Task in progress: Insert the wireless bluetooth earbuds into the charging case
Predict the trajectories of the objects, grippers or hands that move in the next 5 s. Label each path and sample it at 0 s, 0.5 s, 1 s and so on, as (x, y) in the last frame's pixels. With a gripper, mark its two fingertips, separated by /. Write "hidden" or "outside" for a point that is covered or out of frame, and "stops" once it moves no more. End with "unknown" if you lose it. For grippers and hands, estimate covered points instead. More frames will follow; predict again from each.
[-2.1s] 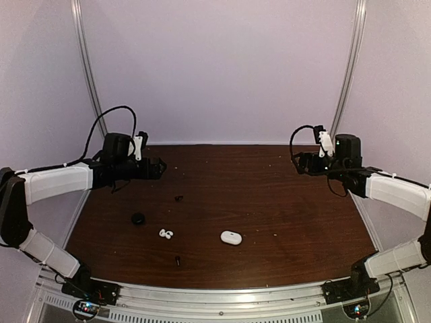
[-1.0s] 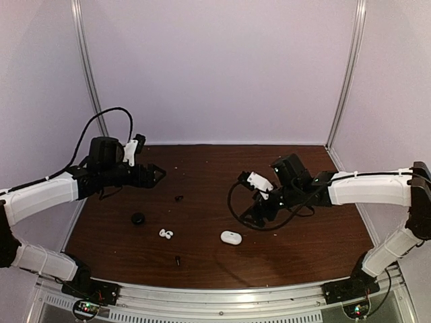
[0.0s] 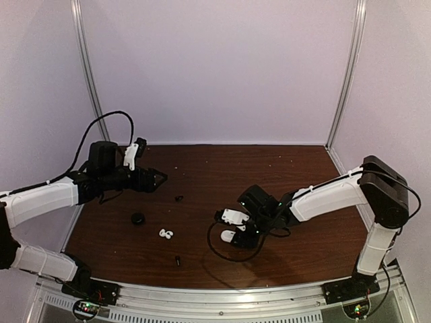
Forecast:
white charging case: (231, 238) (237, 210) (248, 210) (251, 222) (244, 232) (244, 235) (242, 225) (235, 199) (239, 196) (241, 195) (242, 193)
robot's left gripper: (149, 173)/(167, 178) (154, 166)/(169, 179) (203, 194)/(207, 225) (231, 214)/(227, 241) (240, 222)/(234, 243) (239, 229)/(236, 239) (237, 225)/(235, 234) (230, 195)/(230, 204) (235, 194)/(235, 202) (237, 191)/(236, 199) (237, 189)/(236, 197)
robot's right gripper: (232, 244)/(236, 233) (236, 218)/(240, 212) (251, 217)/(254, 214) (255, 227)/(256, 226) (247, 236)/(247, 234) (243, 239)/(244, 237) (247, 217)/(246, 209) (261, 195)/(260, 177) (250, 208)/(248, 192) (246, 210)/(245, 198) (244, 203)/(244, 195)

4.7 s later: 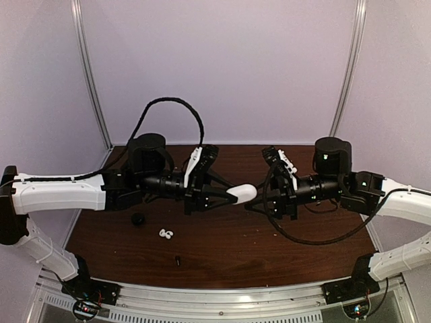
white charging case: (242, 194) (242, 193) (242, 192) (241, 190) (240, 189) (241, 191) (241, 196) (240, 195) (240, 193) (243, 189) (252, 189)
robot's left gripper: (237, 190)/(236, 199) (237, 189)/(236, 197) (237, 189)/(237, 197) (237, 185)/(237, 197) (233, 179)/(234, 193) (223, 165)/(226, 176) (214, 167)/(216, 180) (232, 183)/(233, 197) (228, 174)/(230, 185) (215, 168)/(219, 179) (177, 191)/(182, 194)
robot's right gripper: (245, 207)/(244, 196) (243, 201)/(243, 194) (242, 202)/(242, 194) (242, 200)/(242, 193) (241, 199)/(242, 192) (242, 201)/(242, 194) (243, 205)/(243, 198) (242, 205)/(242, 198) (242, 205)/(243, 199) (244, 202)/(245, 196) (254, 199)/(255, 194)

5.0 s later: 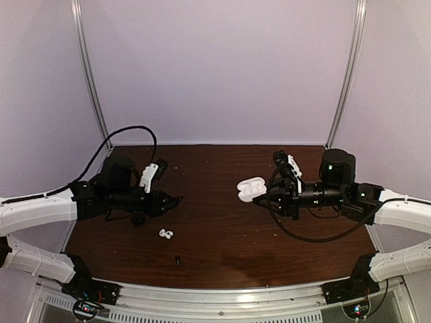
white charging case: (252, 189) (251, 191) (252, 191) (253, 192) (253, 194) (253, 194) (254, 194) (250, 201) (249, 204) (247, 208) (246, 207)
white earbud: (162, 233) (162, 233) (162, 233) (163, 233) (166, 232) (166, 209) (187, 189) (228, 206) (236, 214) (236, 209) (237, 210)
robot's left gripper: (173, 200)/(178, 202) (150, 225)/(154, 224) (155, 231)/(159, 230) (157, 233)/(161, 232) (163, 229)/(166, 228) (163, 208)/(164, 208) (184, 184)/(184, 185) (229, 201)/(229, 202) (236, 209)/(236, 210) stops
robot's right gripper: (254, 200)/(255, 194) (254, 202)/(255, 196) (255, 202)/(255, 196) (255, 203)/(256, 197) (255, 204)/(256, 199) (256, 205)/(256, 199) (257, 206)/(257, 199) (254, 213)/(253, 206) (252, 216)/(251, 208) stops

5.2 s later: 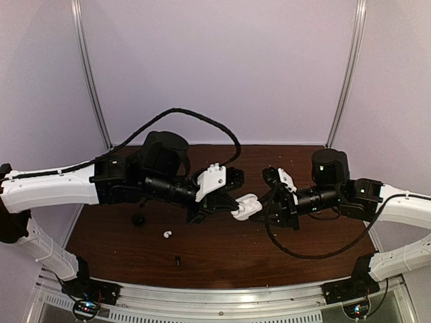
white charging case: (246, 207) (247, 206) (247, 204) (246, 201) (246, 201) (245, 200) (246, 199) (247, 197) (247, 197) stops
white earbud: (238, 210) (239, 209) (239, 205) (239, 199) (242, 200) (248, 199) (252, 197) (253, 195) stops
robot's left gripper: (237, 207)/(237, 208) (239, 208)/(239, 209) (238, 203)/(238, 204) (243, 195)/(243, 195) (247, 194)/(247, 195) (249, 196)/(250, 197) (250, 196)/(251, 201) (246, 190)/(246, 196) (248, 192)/(248, 194) (251, 195)/(251, 195) (224, 176)/(226, 184)
robot's right gripper: (250, 218)/(249, 211) (250, 218)/(250, 210) (250, 214)/(250, 206) (248, 212)/(249, 205) (248, 212)/(248, 205) (247, 211)/(248, 204) (248, 212)/(248, 205) (249, 208)/(249, 200) (249, 208)/(249, 200) (250, 210)/(250, 203) (254, 208)/(255, 201)

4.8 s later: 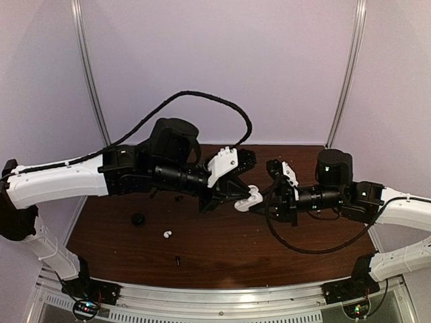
white charging case: (249, 199) (253, 195) (255, 194) (256, 194) (256, 195) (256, 195) (257, 195) stops
white earbud: (254, 197) (258, 195) (260, 194) (261, 194) (261, 195) (262, 195) (263, 195) stops
white earbud: (168, 234) (168, 234) (168, 234) (168, 234) (170, 234) (182, 233) (203, 234) (206, 234) (205, 234) (205, 234) (207, 226)
robot's left gripper: (248, 190)/(248, 195) (184, 185)/(187, 188) (156, 223)/(162, 224) (153, 237)/(156, 237) (161, 235)/(162, 235) (178, 236)/(178, 236) (202, 234)/(202, 234) (206, 216)/(212, 220) (204, 223)/(211, 230) (205, 224)/(212, 232) (190, 218)/(197, 224)
robot's right gripper: (250, 209)/(251, 201) (258, 203)/(259, 197) (258, 205)/(259, 198) (258, 205)/(259, 198) (259, 205)/(259, 199) (259, 206)/(259, 199) (260, 206)/(260, 199) stops

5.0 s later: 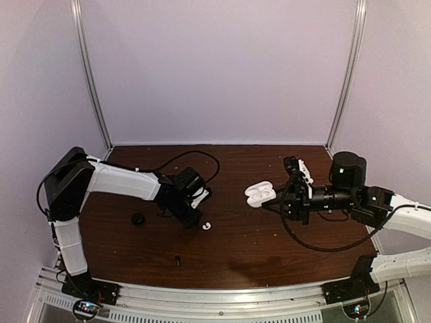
robot's left gripper: (190, 218)/(197, 224) (184, 210)/(191, 216) (209, 222)/(214, 228) (209, 225)/(213, 230) (206, 224)/(210, 229) (205, 223)/(209, 228) (207, 225)/(210, 230) (207, 223)/(210, 227) (210, 223)/(213, 227) (208, 226)/(211, 230) (207, 226)/(210, 230)

